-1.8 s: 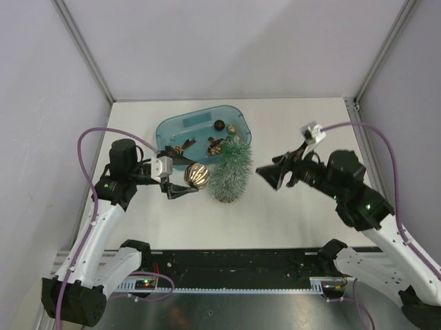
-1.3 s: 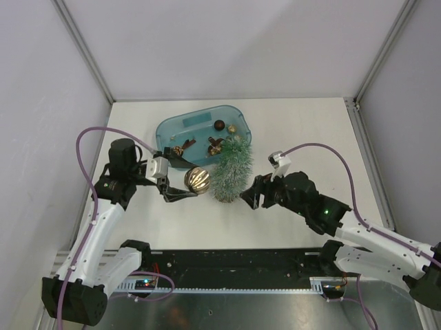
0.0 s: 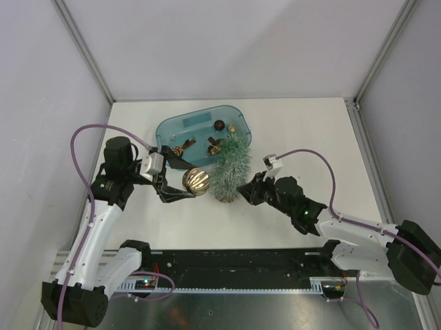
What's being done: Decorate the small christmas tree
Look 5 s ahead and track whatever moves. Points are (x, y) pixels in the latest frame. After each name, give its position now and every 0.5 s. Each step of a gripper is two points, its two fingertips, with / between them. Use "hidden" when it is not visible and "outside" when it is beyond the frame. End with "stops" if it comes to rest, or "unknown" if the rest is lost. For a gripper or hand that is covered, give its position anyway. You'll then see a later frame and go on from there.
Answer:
large gold ribbed bauble: (196, 181) (196, 181) (196, 181) (196, 181) (196, 181) (196, 181) (200, 175) (206, 166) (213, 158) (216, 158) (217, 160)
small green christmas tree: (231, 168) (232, 169) (231, 169) (231, 169) (235, 170) (242, 171) (245, 172) stops
robot's left gripper: (198, 170)/(196, 193) (198, 170)/(196, 194) (198, 170)/(196, 193) (198, 170)/(195, 194) (198, 170)/(195, 194) (198, 171)/(195, 195) (200, 166)/(198, 190) (208, 152)/(205, 176) (215, 147)/(212, 171) (219, 147)/(215, 170) (220, 149)/(216, 173)
robot's right gripper: (238, 187)/(239, 187) (252, 180)/(252, 180) (240, 192)/(246, 189) (234, 191)/(239, 189) (238, 190)/(238, 190) (250, 189)/(250, 189) (250, 193)/(261, 188) (258, 185)/(271, 180) (267, 171)/(280, 168) (266, 172)/(277, 168) (270, 167)/(281, 162)

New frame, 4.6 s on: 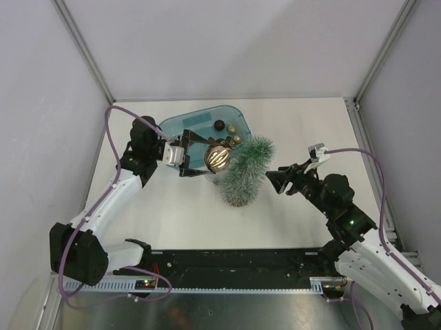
large gold ribbed bauble: (217, 159) (217, 160) (217, 162) (218, 164) (218, 164) (219, 165) (220, 165) (221, 170) (223, 172) (226, 177) (231, 179)
robot's left gripper: (220, 148)/(216, 172) (219, 149)/(216, 173) (220, 152)/(216, 176) (221, 154)/(217, 177) (220, 153)/(216, 177) (221, 154)/(217, 178) (223, 154)/(219, 178) (224, 159)/(218, 183) (227, 161)/(220, 185) (230, 163)/(223, 187) (235, 168)/(227, 192)
robot's right gripper: (267, 172)/(278, 168) (267, 164)/(278, 160) (259, 161)/(269, 156) (258, 161)/(268, 156) stops

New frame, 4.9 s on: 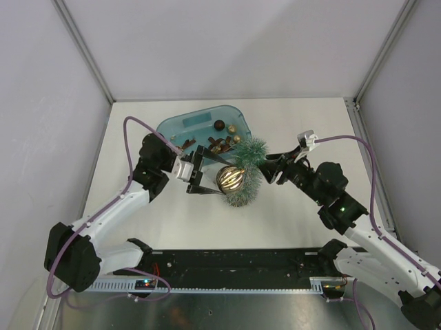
large gold ribbed bauble: (230, 179) (235, 179) (234, 182) (212, 204) (183, 217) (166, 199) (155, 173) (140, 173) (125, 174) (117, 174) (119, 170)
robot's left gripper: (234, 169)/(227, 192) (238, 168)/(231, 192) (236, 175)/(231, 199) (235, 171)/(231, 199) (232, 169)/(230, 197) (192, 123)/(208, 139) (187, 119)/(204, 126) (192, 124)/(208, 130) (218, 123)/(233, 129) (214, 122)/(230, 126) (218, 124)/(231, 127)
robot's right gripper: (256, 161)/(266, 156) (255, 161)/(264, 156) (255, 161)/(264, 156) (255, 161)/(264, 156) (254, 160)/(264, 155) (259, 161)/(269, 156) (264, 158)/(275, 154) (260, 160)/(271, 156) (263, 163)/(273, 159) (266, 165)/(276, 162) (266, 166)/(276, 163)

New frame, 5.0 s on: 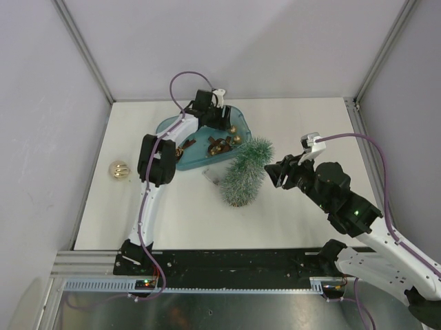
small dark brown bauble: hidden (227, 124) (221, 130) (221, 134) (225, 133) (225, 134) (226, 135) (226, 136) (221, 134) (213, 111) (209, 129)
robot's left gripper: (218, 124)/(230, 127) (223, 124)/(228, 125) (216, 121)/(220, 122) (198, 110)/(202, 112) (213, 122)/(223, 127) (220, 125)/(229, 134) (226, 128)/(234, 140) (227, 132)/(234, 141) (226, 134)/(231, 140) (215, 110)/(220, 118) (213, 125)/(215, 135)

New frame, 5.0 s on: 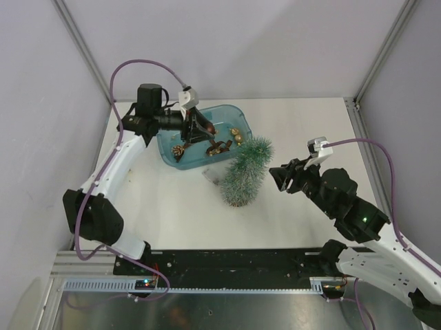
small dark brown bauble: (209, 129) (221, 140) (223, 145) (223, 146) (225, 146) (225, 147) (224, 148) (226, 151) (231, 154) stops
robot's left gripper: (213, 127)/(215, 136) (227, 141)/(228, 152) (227, 141)/(229, 152) (225, 143)/(229, 153) (228, 145)/(232, 155) (229, 145)/(233, 155) (225, 148)/(229, 158) (229, 149)/(232, 159) (234, 152)/(238, 161) stops
robot's right gripper: (271, 168)/(281, 165) (271, 167)/(281, 163) (270, 168)/(279, 164) (269, 168)/(279, 164) (269, 168)/(279, 164) (269, 168)/(279, 164) (270, 167)/(279, 164) (271, 169)/(280, 165) (267, 169)/(276, 165) (261, 171)/(269, 167) (254, 168)/(262, 165)

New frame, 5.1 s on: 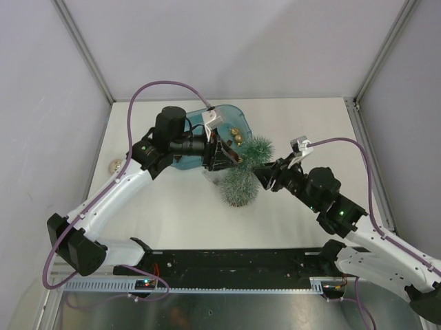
small dark brown bauble: (233, 157) (234, 160) (227, 162) (223, 162) (222, 160) (225, 167) (225, 166) (222, 169) (222, 169) (218, 160) (219, 158)
robot's left gripper: (235, 155)/(239, 164) (238, 159)/(241, 168) (236, 170)/(239, 178) (220, 157)/(225, 165) (226, 159)/(230, 167) (228, 169)/(232, 176) (229, 164)/(233, 172) (223, 167)/(227, 176) (225, 168)/(228, 178) (213, 152)/(220, 161) (220, 155)/(226, 163)

